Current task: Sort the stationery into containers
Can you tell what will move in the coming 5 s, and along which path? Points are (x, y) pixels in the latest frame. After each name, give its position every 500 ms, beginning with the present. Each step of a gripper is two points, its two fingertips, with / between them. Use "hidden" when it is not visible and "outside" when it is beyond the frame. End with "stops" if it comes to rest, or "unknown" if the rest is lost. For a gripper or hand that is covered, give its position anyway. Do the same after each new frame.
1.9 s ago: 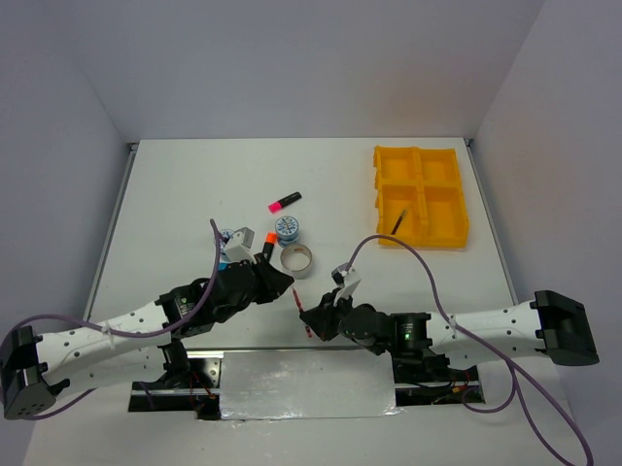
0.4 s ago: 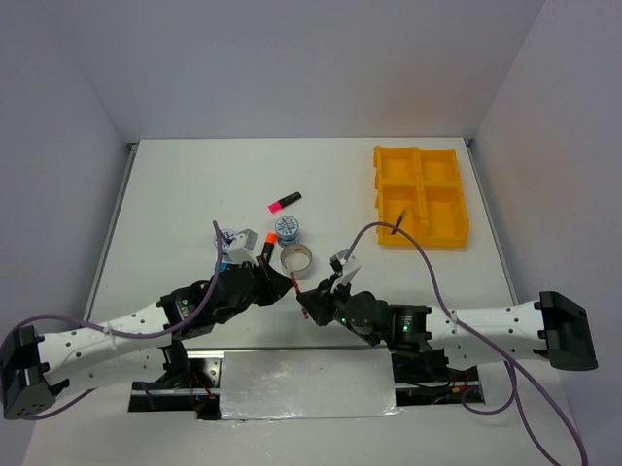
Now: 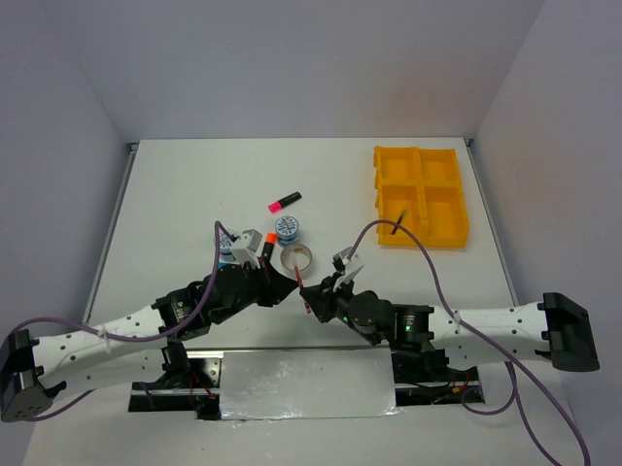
red pen with clear cap: (300, 282) (304, 278) (303, 279) (302, 279) (306, 282) (310, 286) stops
robot's left gripper: (296, 282)/(297, 283) (301, 278)/(309, 281) (303, 277)/(309, 279) (305, 277)/(306, 277) (310, 280)/(311, 281) (310, 279)/(317, 286) (293, 245)/(314, 267) (292, 240)/(315, 259) (302, 247)/(317, 260) (306, 255)/(315, 263) (308, 258)/(313, 262)
robot's right gripper: (302, 289)/(302, 289) (306, 285)/(307, 284) (305, 286)/(305, 286) (302, 286)/(302, 286) (295, 295)/(305, 288) (298, 295)/(299, 294) (300, 295)/(301, 294) (298, 300)/(299, 298) stops

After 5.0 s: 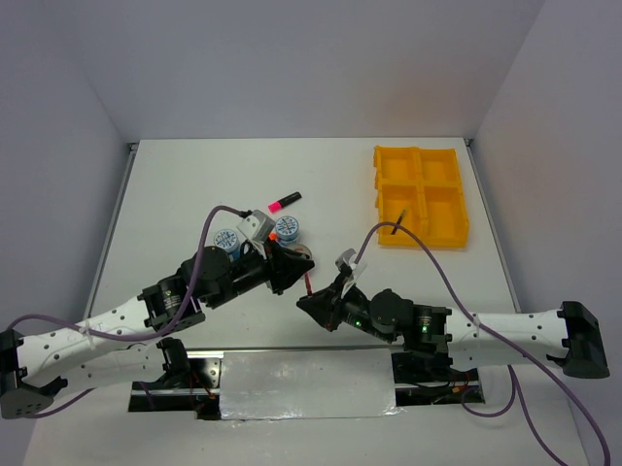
red pen with clear cap: (310, 290) (312, 287) (314, 274) (312, 255) (312, 255) (317, 244) (313, 264) (309, 269) (309, 266) (309, 258) (312, 263)
robot's left gripper: (308, 258)/(313, 262) (310, 258)/(315, 262) (314, 245)/(318, 248) (318, 249)/(320, 251) (315, 252)/(318, 253) (291, 254)/(317, 273) (282, 228)/(308, 248) (296, 221)/(314, 234) (308, 233)/(313, 236) (309, 226)/(314, 229) (309, 233)/(312, 236)
robot's right gripper: (297, 301)/(299, 299) (299, 297)/(300, 296) (303, 277)/(304, 276) (304, 260)/(305, 259) (302, 264)/(303, 262) (302, 252)/(304, 251) (298, 271)/(299, 270) (295, 282)/(296, 280) (297, 281)/(298, 279) (298, 269)/(300, 268) (305, 277)/(306, 276)

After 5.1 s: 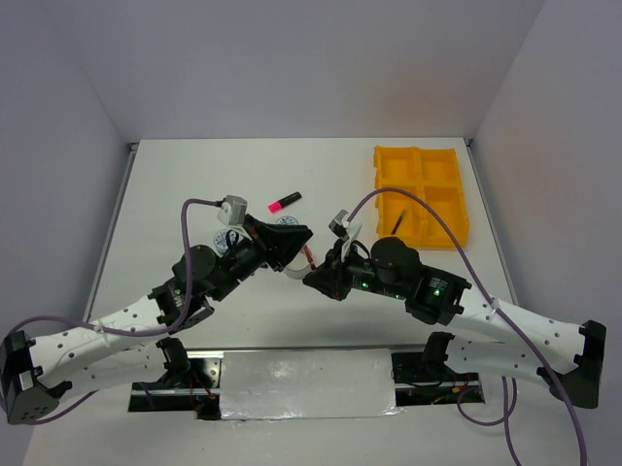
red pen with clear cap: (313, 264) (310, 242) (388, 192) hidden (392, 219) hidden hidden (391, 218) stops
silver tape roll: (296, 261) (296, 261) (296, 261) (296, 261) (296, 261) (296, 261) (296, 261) (296, 261) (311, 258) (384, 167) (398, 150)
robot's left gripper: (308, 230)/(312, 233) (257, 173)/(290, 175) (209, 231)/(244, 234) (212, 260)/(245, 268) (212, 263)/(245, 270) (202, 259)/(238, 254) (170, 236)/(205, 227) (182, 247)/(217, 243) (185, 247)/(220, 244) stops
robot's right gripper: (303, 277)/(305, 275) (297, 258)/(298, 257) (369, 206)/(371, 206) (397, 207)/(399, 207) (389, 208)/(405, 215) (345, 193)/(375, 195) (308, 248)/(332, 241) (308, 257)/(319, 253) (321, 256)/(321, 256) (399, 172)/(399, 172) (414, 155)/(414, 155)

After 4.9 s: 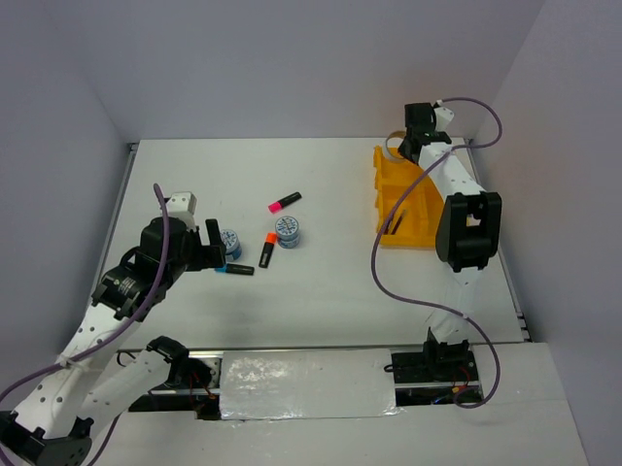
silver tape roll: (398, 147) (399, 160) stops
blue jar with patterned lid: (288, 231) (288, 231) (288, 231) (288, 231) (288, 231) (302, 219) hidden (435, 149) (432, 150) (430, 153) (434, 168)
robot's left gripper: (188, 247)/(224, 246) (188, 247)/(224, 246) (169, 252)/(206, 245) (165, 252)/(202, 245) (168, 253)/(204, 246) (169, 252)/(206, 245) (172, 251)/(208, 245) (175, 250)/(212, 246) (179, 250)/(215, 246) stops
robot's right gripper: (411, 155)/(411, 155) (402, 156)/(418, 165) (303, 172)/(334, 170) (278, 224)/(307, 215) (276, 233)/(301, 222) (287, 230)/(307, 222) (420, 140)/(441, 152) (429, 140)/(447, 150) (428, 141)/(446, 151) (424, 145)/(442, 154) (425, 131)/(449, 145)

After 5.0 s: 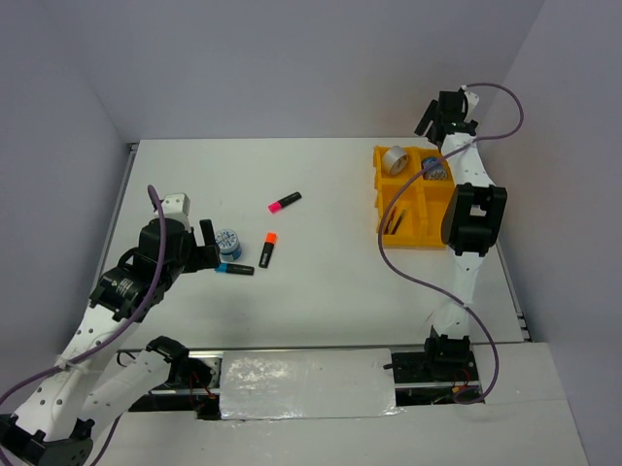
blue jar with patterned lid: (227, 245) (227, 245) (227, 245) (227, 245) (227, 245) (238, 233) hidden hidden hidden hidden hidden
robot's left gripper: (181, 250)/(217, 247) (179, 250)/(215, 246) (132, 260)/(168, 242) (134, 258)/(170, 241) (136, 257)/(173, 240) (137, 256)/(174, 240) (138, 255)/(175, 239) (147, 251)/(184, 239) (155, 248)/(192, 238) stops
robot's right gripper: (425, 133)/(450, 146) (360, 121)/(389, 128) (242, 220)/(267, 205) (215, 241)/(238, 223) (217, 251)/(233, 237) (220, 250)/(237, 236) (394, 121)/(418, 130) (416, 138)/(435, 145) (437, 133)/(456, 141) (432, 143)/(452, 150) (426, 152)/(446, 160)

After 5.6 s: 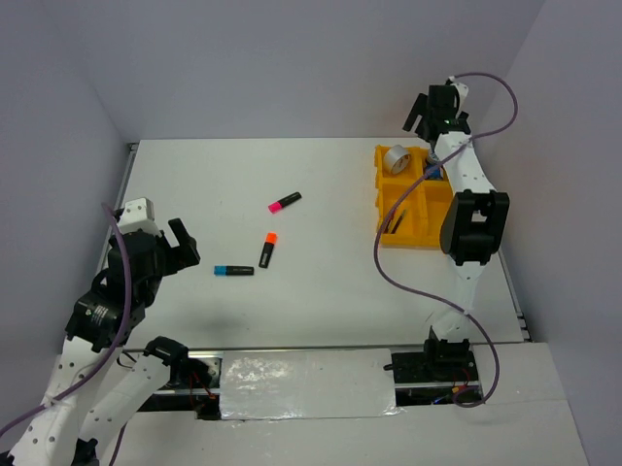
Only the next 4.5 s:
orange-capped black highlighter: (267, 250) (267, 250) (267, 250) (268, 250) (279, 253) (313, 221) hidden (442, 204) hidden (444, 217)
robot's left gripper: (156, 248)/(193, 239) (144, 251)/(180, 237) (142, 251)/(179, 237) (143, 251)/(180, 237) (144, 251)/(180, 238) (146, 251)/(182, 238) (146, 250)/(183, 238) (146, 250)/(183, 238) (147, 250)/(184, 238) (134, 257)/(170, 240)
robot's right gripper: (411, 127)/(438, 139) (266, 211)/(298, 206) (253, 250)/(281, 247) (262, 247)/(276, 246) (275, 251)/(282, 249) (328, 201)/(336, 200) (429, 177)/(437, 180) (443, 196)/(450, 199) (433, 196)/(455, 205) (241, 257)/(261, 232)

